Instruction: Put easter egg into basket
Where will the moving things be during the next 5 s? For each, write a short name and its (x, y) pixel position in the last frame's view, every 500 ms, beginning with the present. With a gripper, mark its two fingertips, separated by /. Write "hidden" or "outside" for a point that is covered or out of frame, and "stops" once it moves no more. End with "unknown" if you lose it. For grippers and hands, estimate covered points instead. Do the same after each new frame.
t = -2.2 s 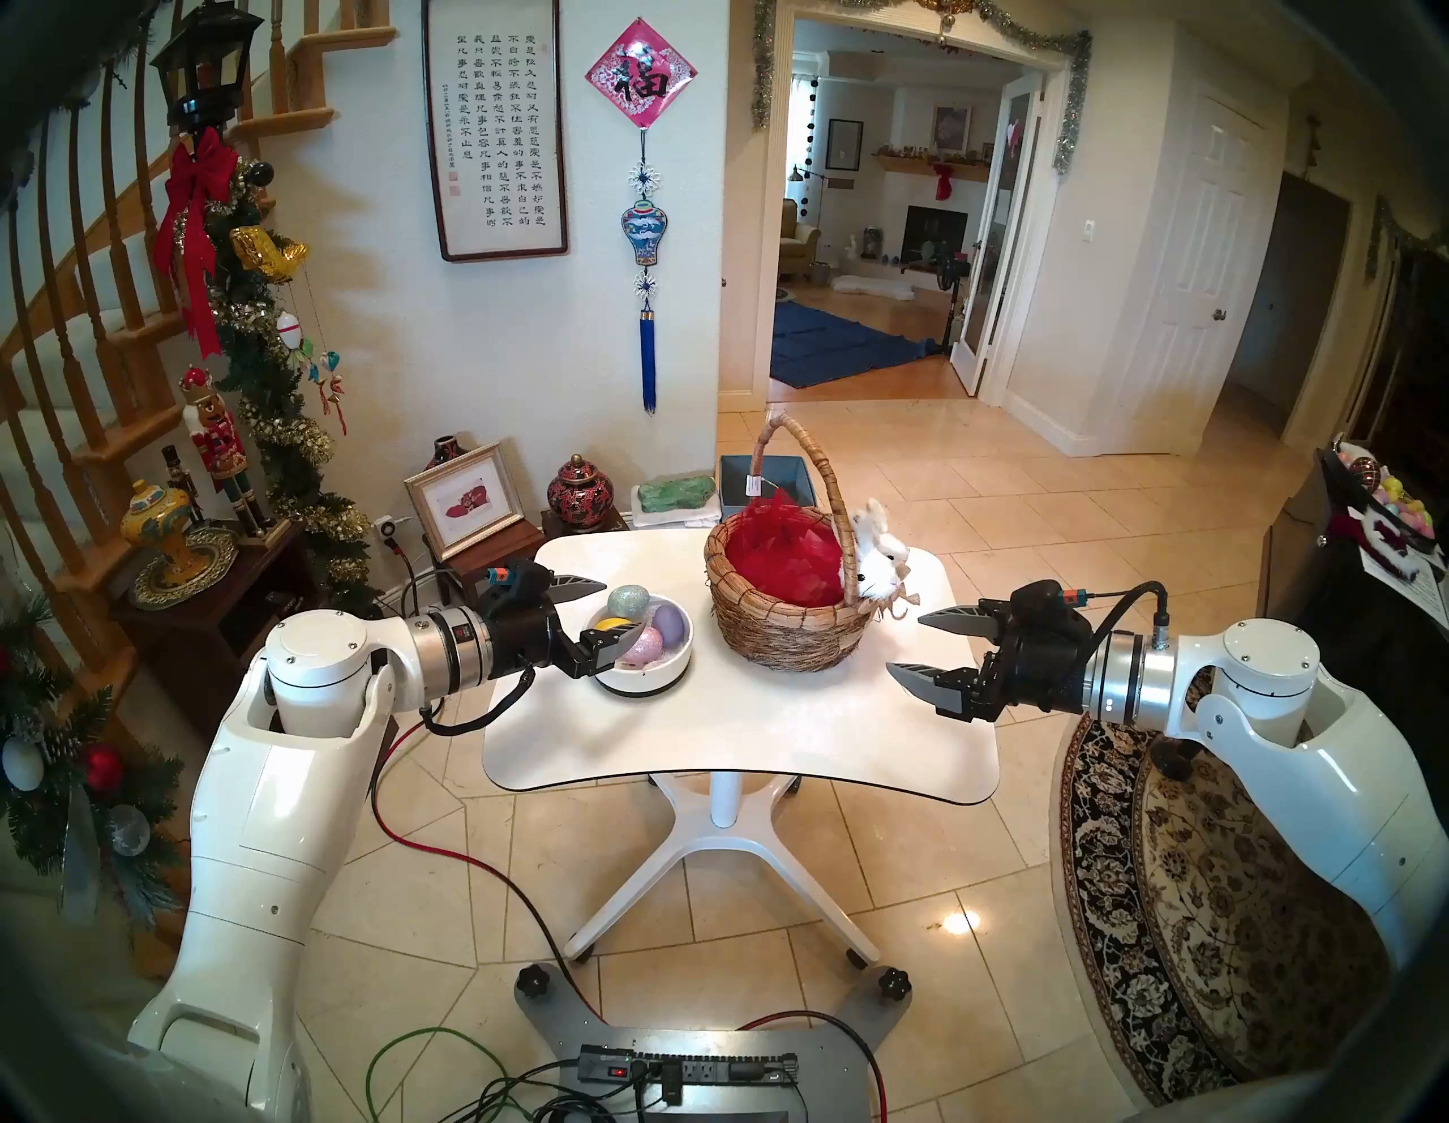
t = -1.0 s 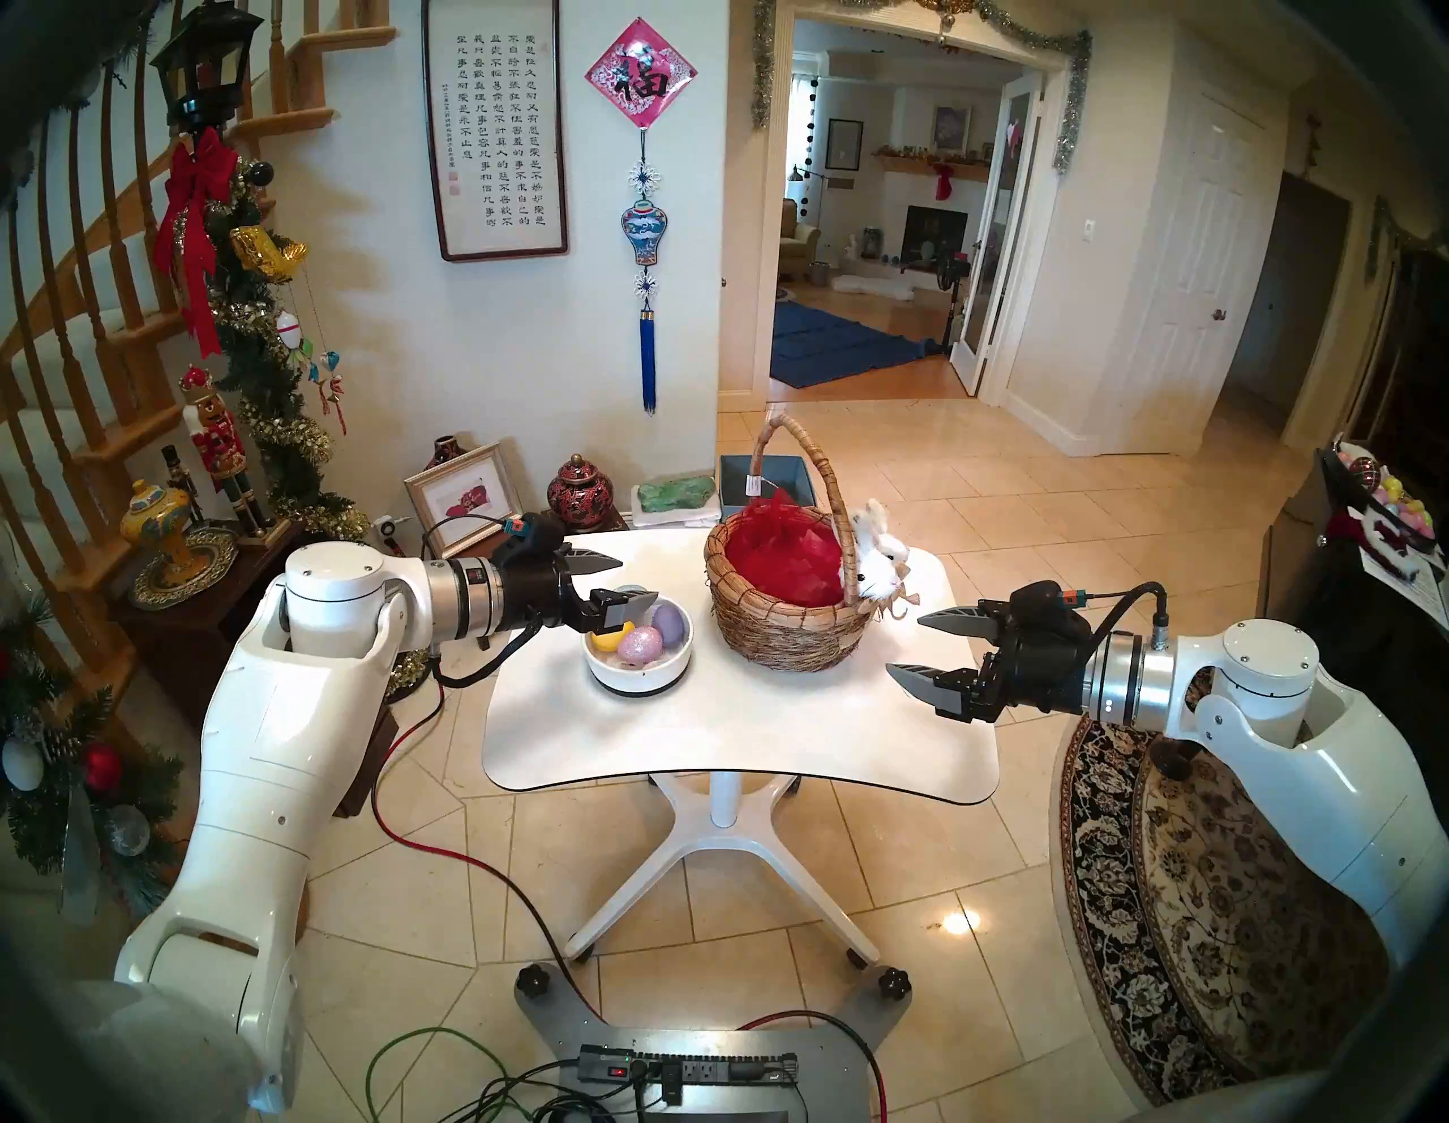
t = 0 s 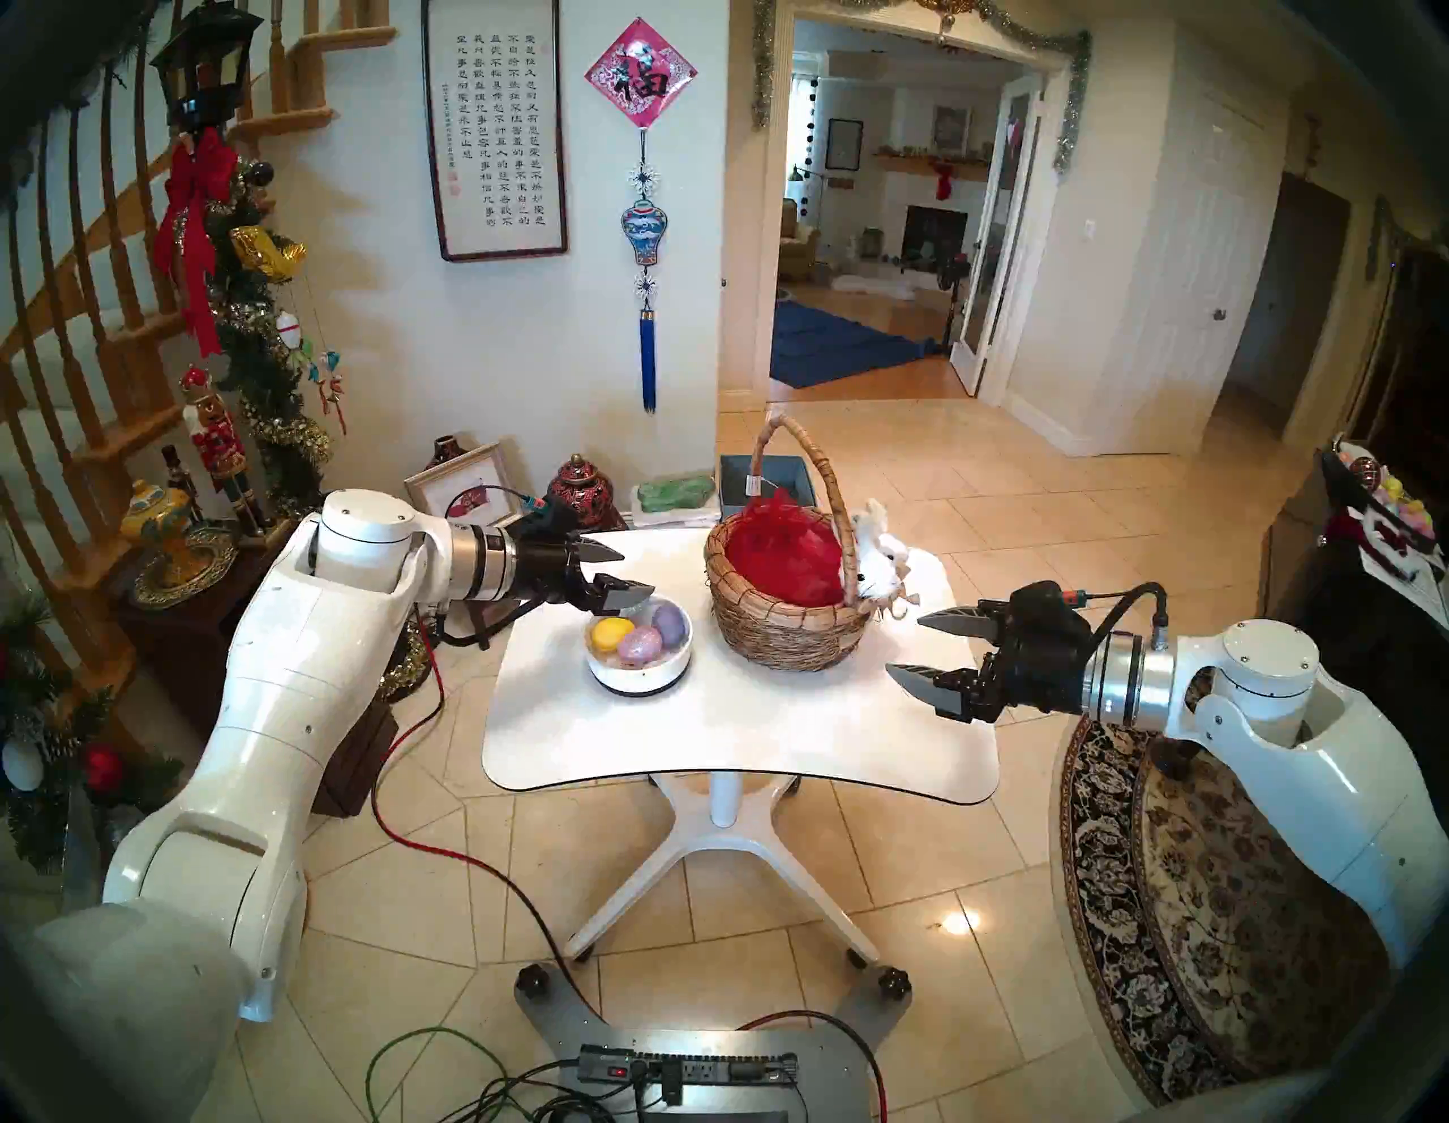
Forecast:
light blue easter egg: (627, 605) (627, 605) (627, 605) (627, 605) (627, 602) (627, 600) (632, 573) (650, 546) (697, 527) (747, 515) (785, 518)
robot's left gripper: (596, 552)/(625, 584) (600, 557)/(626, 591) (595, 563)/(618, 598) (596, 566)/(617, 602) (598, 571)/(619, 607) (593, 578)/(614, 611) (607, 569)/(613, 580) (619, 539)/(625, 551) (669, 526)/(675, 536) (724, 507)/(731, 517) (764, 514)/(771, 523)

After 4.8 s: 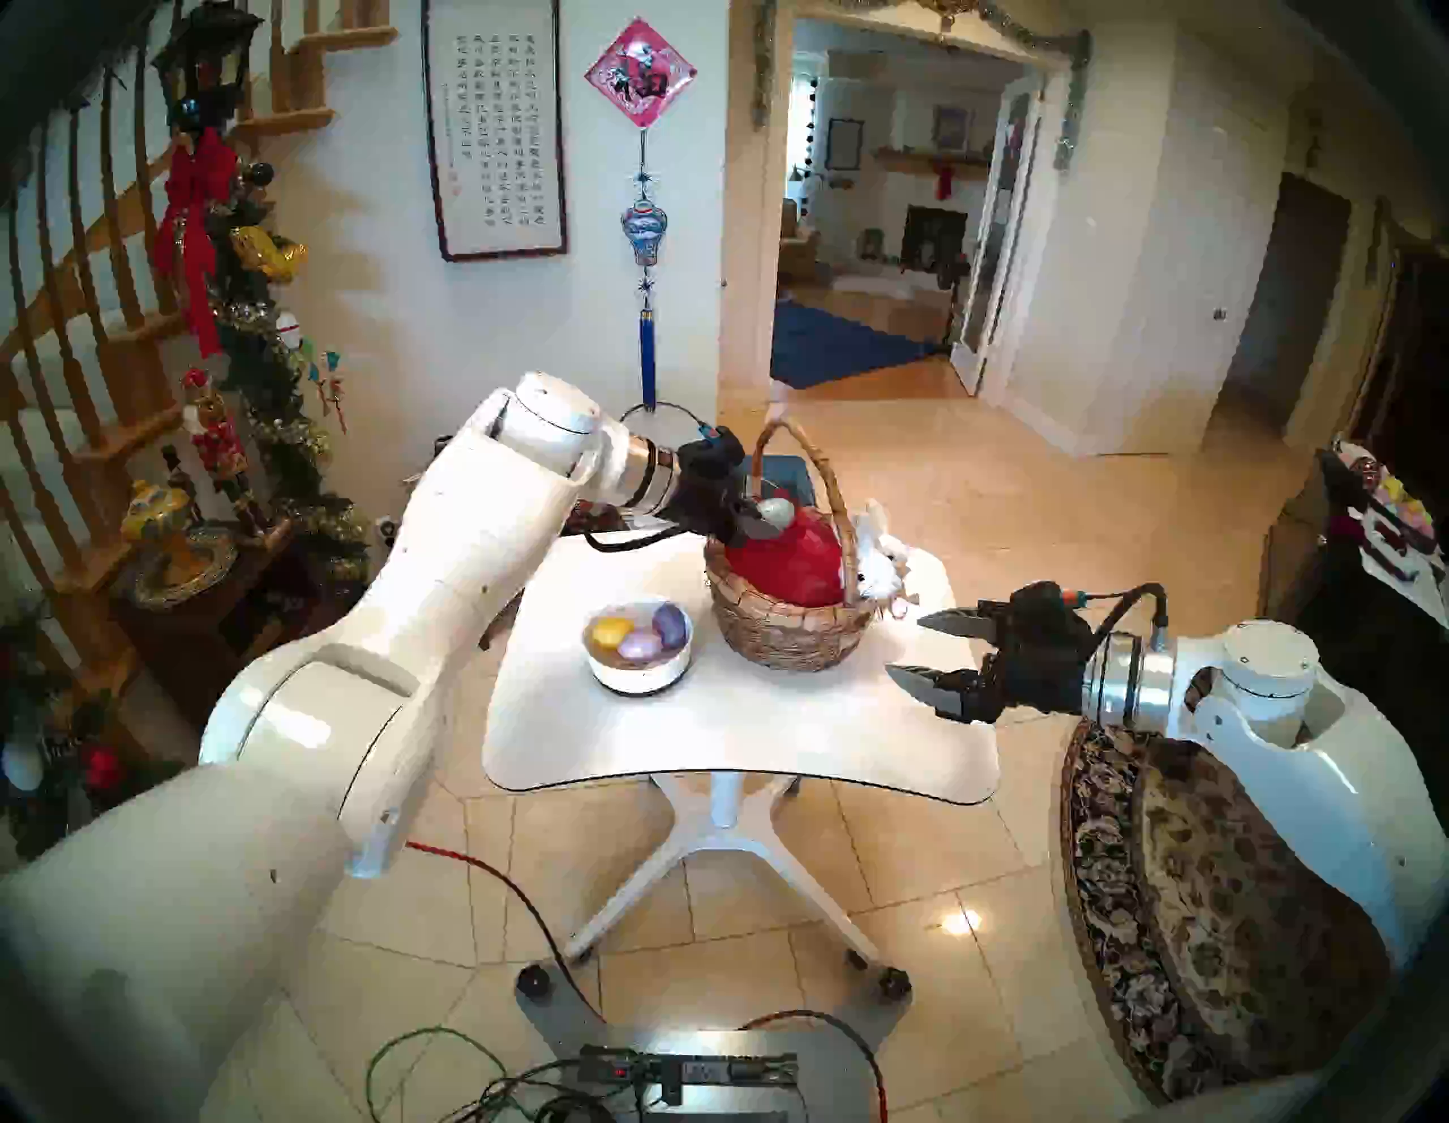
light blue easter egg: (774, 514) (801, 523) (797, 543) stops
robot's left gripper: (749, 507)/(756, 517) (778, 515)/(785, 528) (771, 504)/(783, 526) (745, 475)/(763, 512) (682, 475)/(697, 509) (639, 505)/(649, 545) (635, 541)/(644, 587) (607, 559)/(630, 603) (585, 568)/(618, 613) (583, 603)/(618, 646) (595, 612)/(628, 654)

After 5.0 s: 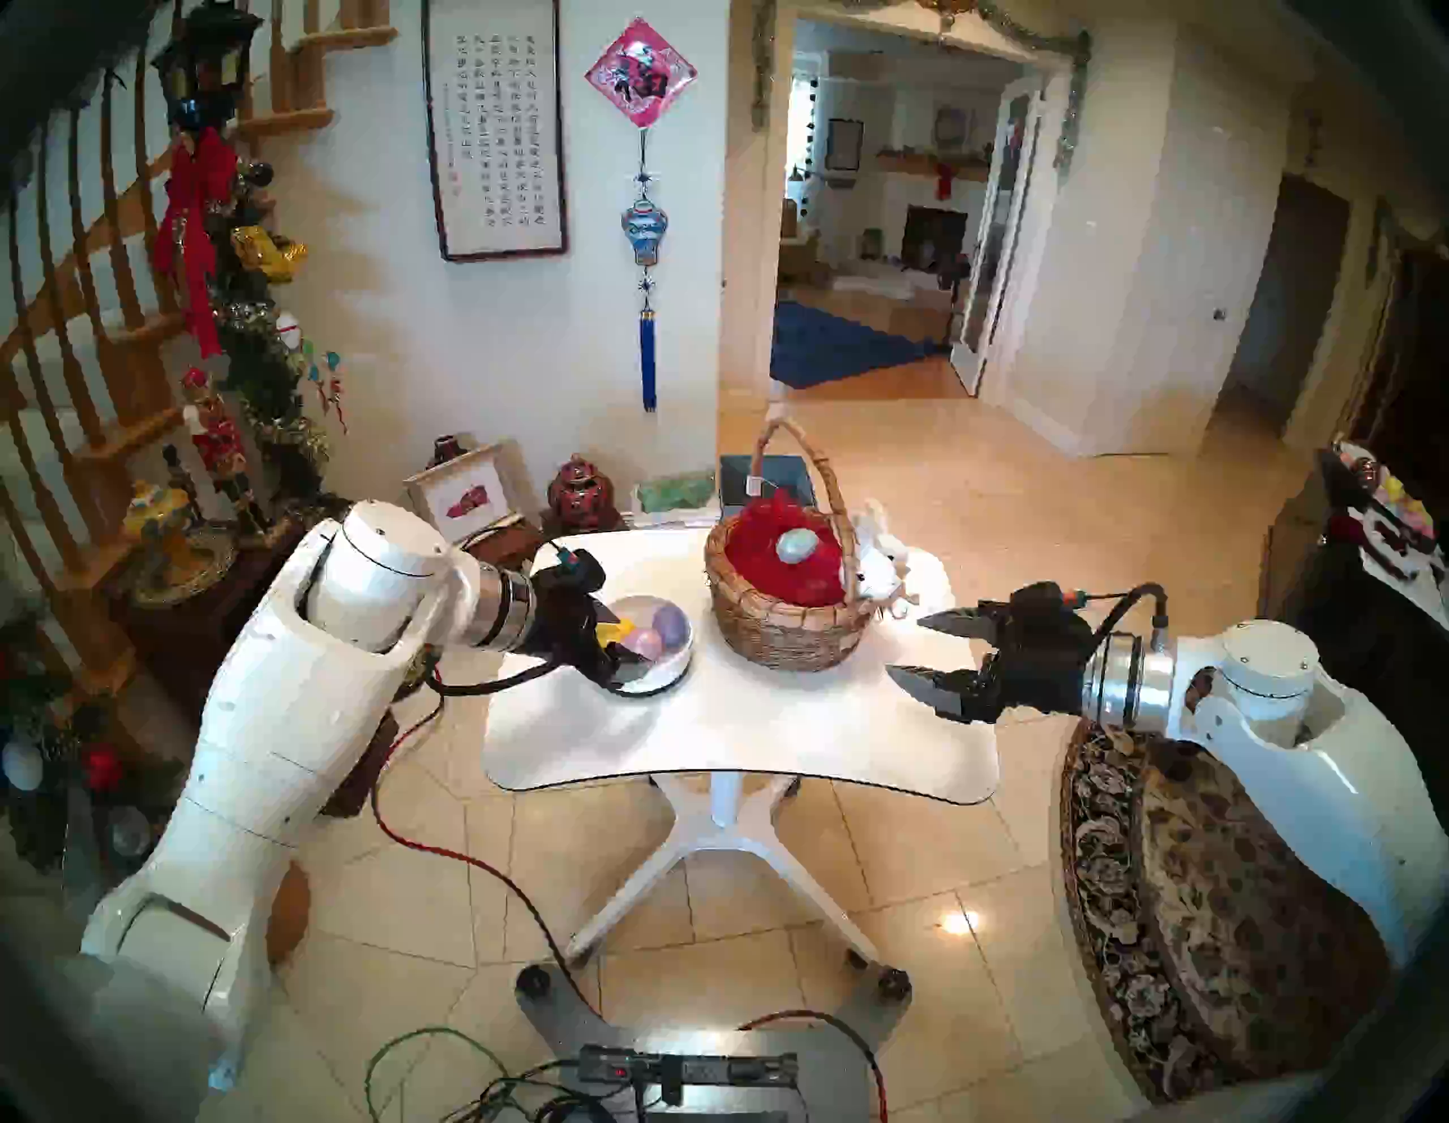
pink easter egg: (641, 645) (641, 645) (641, 645) (641, 645) (641, 645) (643, 640) (645, 627) (648, 614) (675, 557) (724, 518) (764, 525)
robot's left gripper: (595, 612)/(628, 654) (606, 615)/(637, 659) (609, 607)/(639, 646) (615, 602)/(643, 639) (617, 605)/(644, 641) (613, 614)/(639, 649) (615, 618)/(638, 655) (622, 598)/(639, 620) (647, 536)/(665, 558) (699, 498)/(719, 520) (746, 504)/(765, 526)

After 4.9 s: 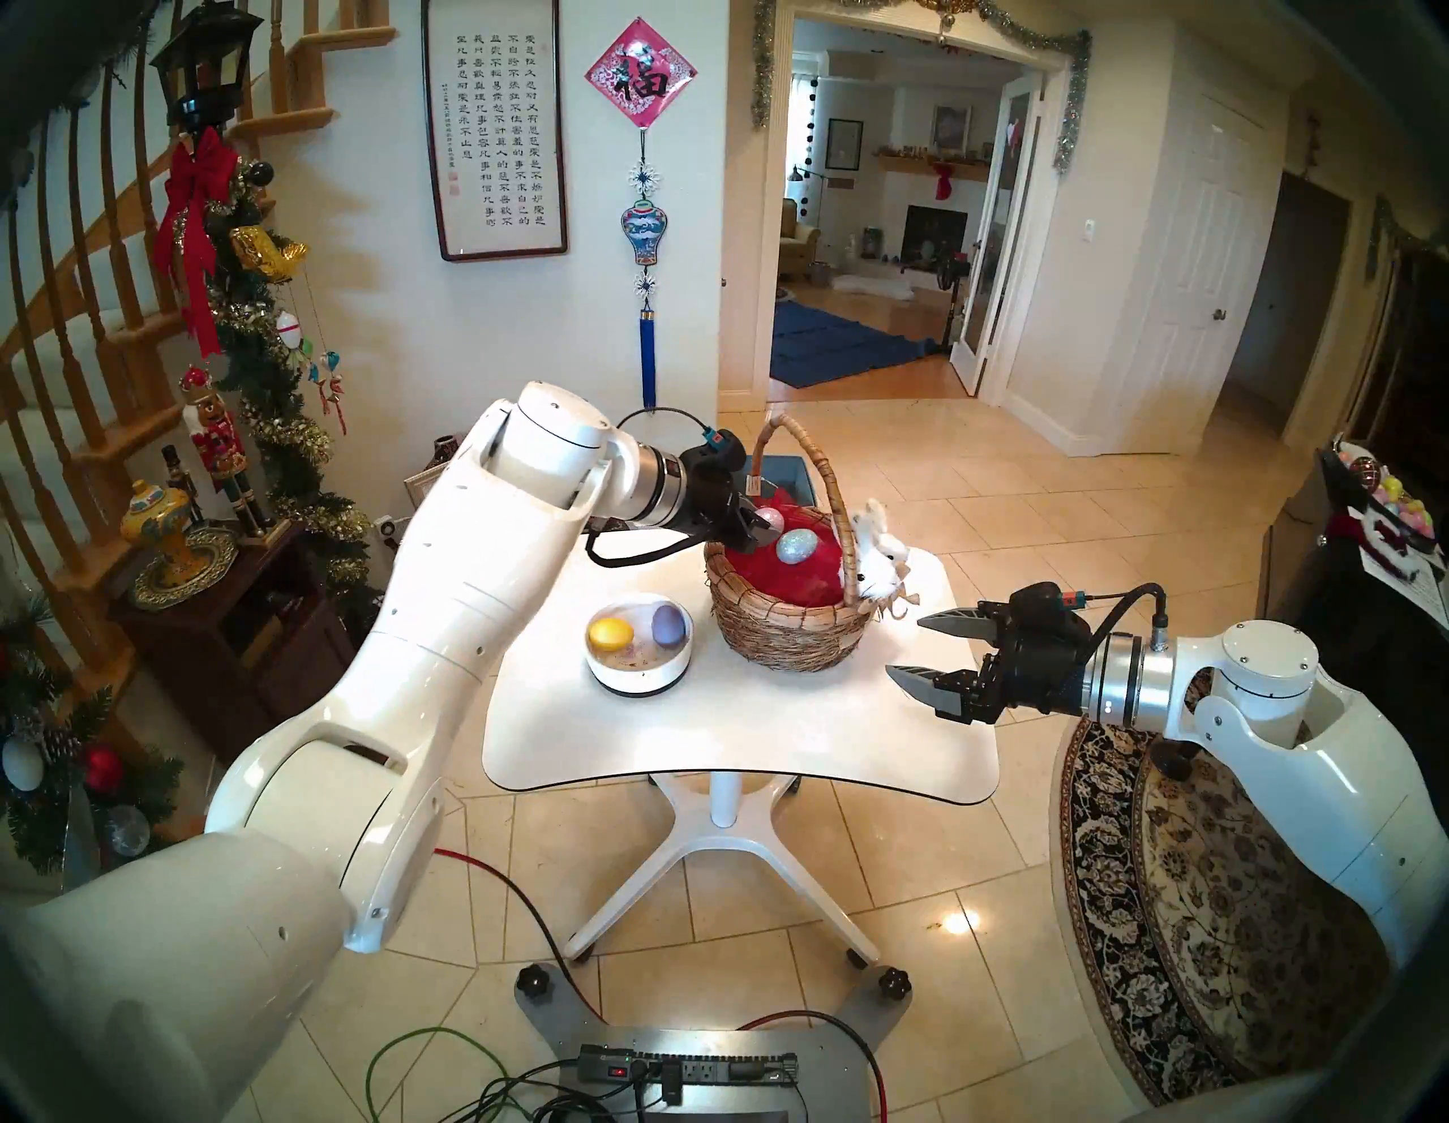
robot's left gripper: (740, 503)/(759, 524) (758, 508)/(778, 531) (767, 482)/(789, 511) (739, 455)/(760, 485) (661, 491)/(682, 519) (621, 510)/(649, 541) (600, 531)/(636, 564) (582, 560)/(623, 595) (580, 589)/(621, 623) (615, 592)/(657, 625) (621, 605)/(665, 635)

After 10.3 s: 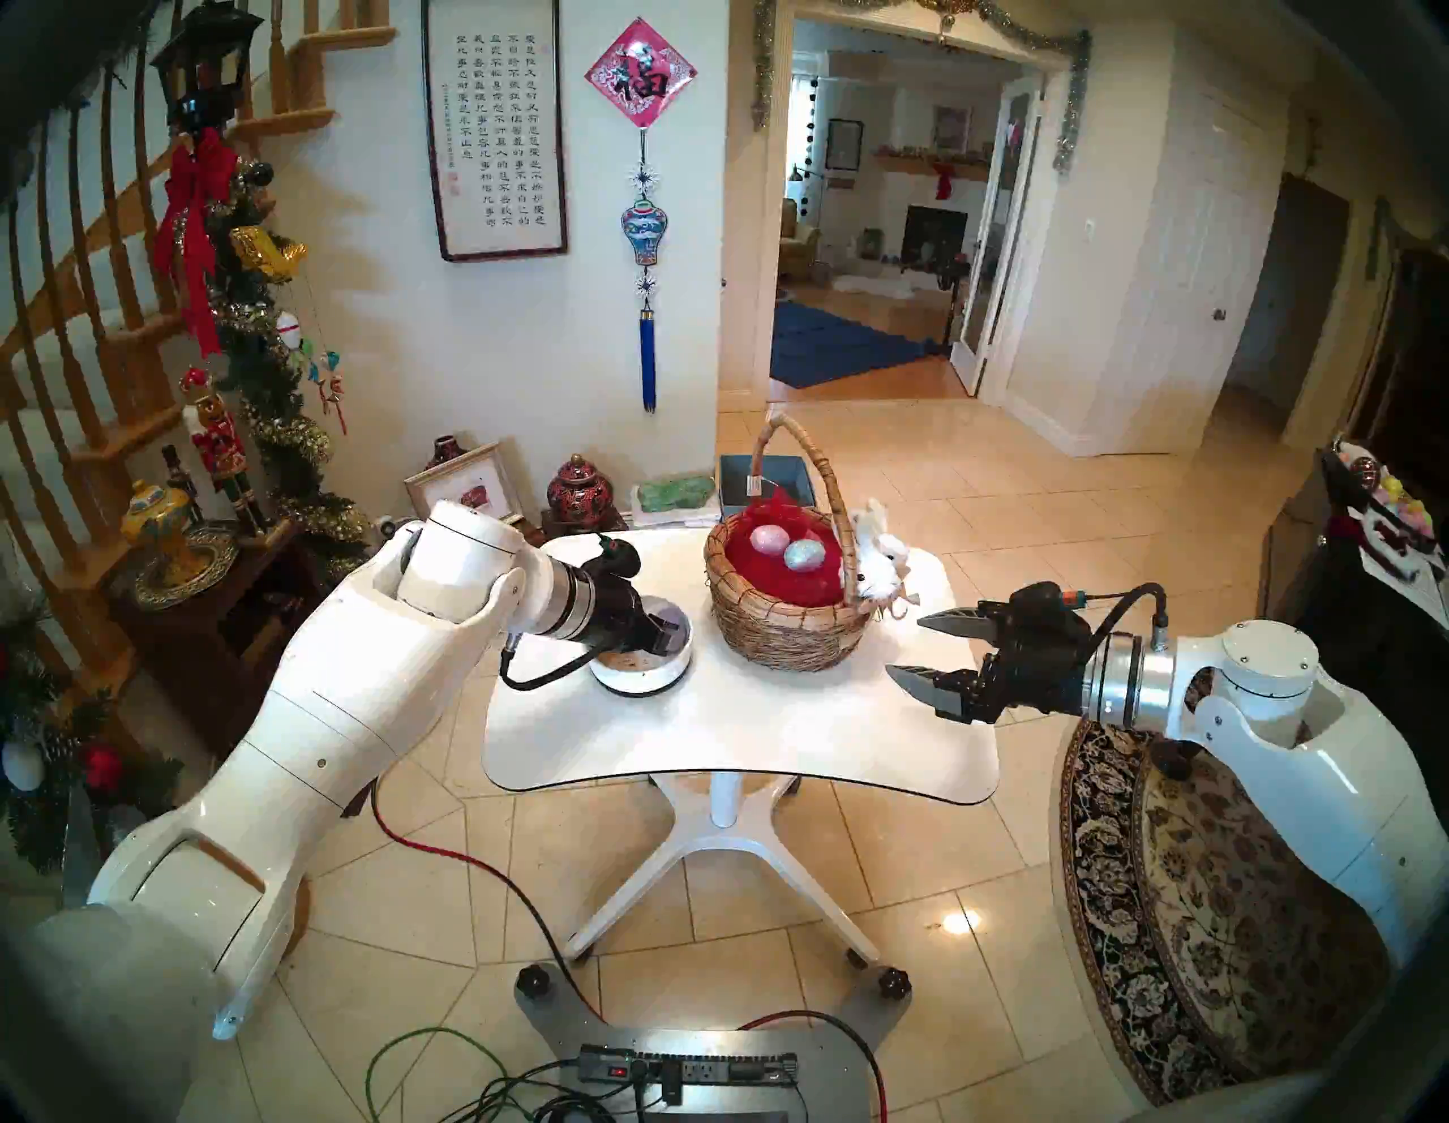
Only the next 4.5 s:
purple easter egg: (668, 625) (667, 626) (666, 627) (658, 614) (649, 601) (645, 595) (653, 613) (661, 632) (667, 643) (668, 643)
robot's left gripper: (631, 614)/(665, 631) (630, 614)/(664, 631) (630, 612)/(668, 633) (640, 613)/(670, 630) (631, 590)/(656, 603) (611, 582)/(635, 597) (618, 612)/(643, 631) (614, 613)/(648, 638) (625, 616)/(657, 637) (629, 622)/(660, 641)

